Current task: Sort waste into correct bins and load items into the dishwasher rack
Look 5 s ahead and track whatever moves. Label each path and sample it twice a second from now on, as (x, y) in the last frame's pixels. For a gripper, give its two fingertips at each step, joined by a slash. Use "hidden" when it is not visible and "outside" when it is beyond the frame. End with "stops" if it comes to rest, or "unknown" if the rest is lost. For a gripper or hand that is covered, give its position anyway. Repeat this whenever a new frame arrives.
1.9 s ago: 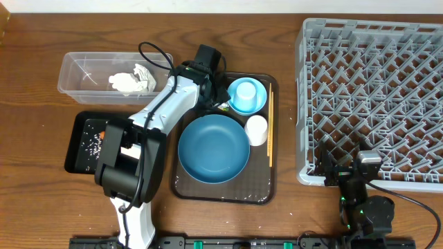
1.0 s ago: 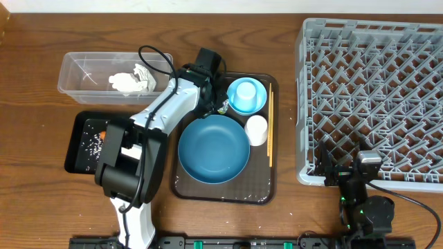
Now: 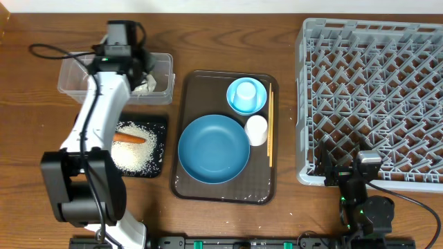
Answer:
yellow-green foil wrapper: (144, 65) hidden (120, 77) stops
robot's left gripper: (138, 68)/(142, 62) (125, 79)/(138, 61) (75, 92)/(86, 60) (55, 113)/(64, 78) stops
robot's right gripper: (321, 142)/(358, 140) (321, 142)/(358, 140) (321, 142)/(358, 140) (321, 139)/(352, 137) (332, 140)/(351, 126) (292, 87)/(327, 86) (243, 105)/(277, 97) (243, 128)/(275, 122) (242, 126)/(271, 121) (246, 131)/(269, 128) (250, 130)/(268, 127)

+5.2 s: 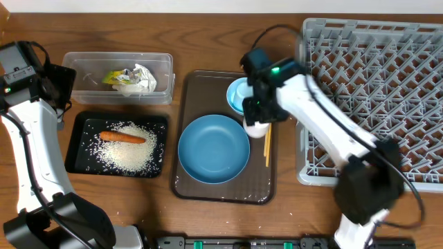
pale pink cup: (256, 123) (357, 58) (374, 82) (392, 106) (395, 111) stops
light blue cup: (246, 93) (246, 93) (246, 93) (246, 93) (246, 93) (246, 93) (246, 93) (246, 93) (247, 92) (347, 61) (425, 55)
robot's right gripper: (251, 119)/(270, 117) (361, 60)/(385, 69) (427, 79)/outside (400, 79)/(427, 101) (312, 41)/(346, 49) (233, 76)/(264, 75) (231, 92)/(260, 90) (236, 92)/(259, 91) (240, 91)/(258, 90) (321, 20)/(342, 24) (442, 40)/outside

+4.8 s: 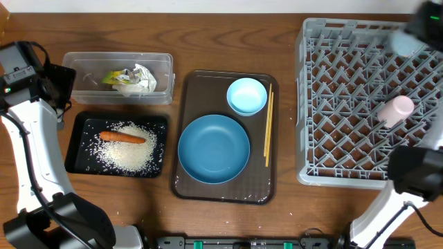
light blue cup: (407, 42) (430, 68) (423, 86) (417, 91) stops
robot's right gripper: (420, 26)/(440, 38) (441, 55)/outside (430, 65)/outside (431, 42)/outside (306, 26)/(335, 28) (219, 72)/(241, 66) (220, 92)/(235, 89) (228, 102)/(232, 101) (234, 64)/(234, 64) (226, 78)/(241, 76) (224, 103)/(238, 101)

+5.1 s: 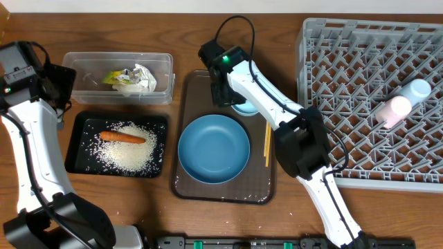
small light blue bowl: (247, 97) (283, 64) (319, 35) (350, 32) (353, 48) (372, 53) (392, 59) (389, 69) hidden hidden (386, 77)
robot's right gripper: (228, 103)/(235, 102) (227, 86)/(227, 86) (319, 25)/(319, 25) (346, 22)/(346, 22) (355, 39)/(355, 39) (360, 46)/(360, 46) (396, 59)/(398, 62) (388, 55)/(389, 55) (282, 58)/(305, 60) (193, 123)/(213, 112) (179, 154)/(198, 139)

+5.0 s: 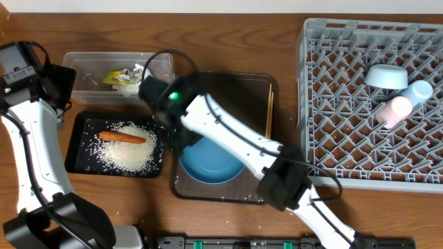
large blue plate: (214, 149) (214, 149) (214, 149) (219, 132) (226, 111) (291, 82) (317, 77) (326, 85) (333, 89) (338, 97) (343, 105)
robot's right gripper: (179, 154)/(198, 139) (185, 170)/(201, 156) (188, 174)/(196, 167) (191, 171)/(191, 171) (200, 125)/(200, 125) (283, 74)/(283, 74) (319, 79)/(319, 79) (332, 86)/(332, 86) (342, 89)/(342, 90) (378, 85)/(406, 100) (321, 90)/(359, 95)

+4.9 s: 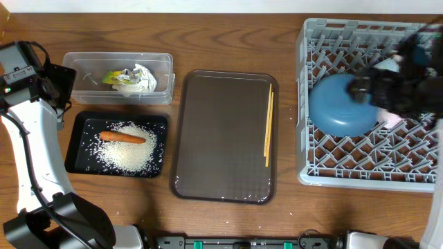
wooden chopstick: (268, 120) (268, 120) (268, 120) (268, 120) (266, 119) (268, 114) (273, 107) (299, 100) (365, 93) (355, 84) (347, 73)
robot's right gripper: (343, 88)/(380, 99) (261, 100)/(295, 99) (247, 116)/(269, 116) (248, 121)/(269, 122) (248, 122)/(269, 123) (249, 123)/(264, 124) (253, 127)/(253, 127) (301, 99)/(301, 99) (366, 97)/(366, 97) (347, 95)/(347, 95) (334, 83)/(334, 83)

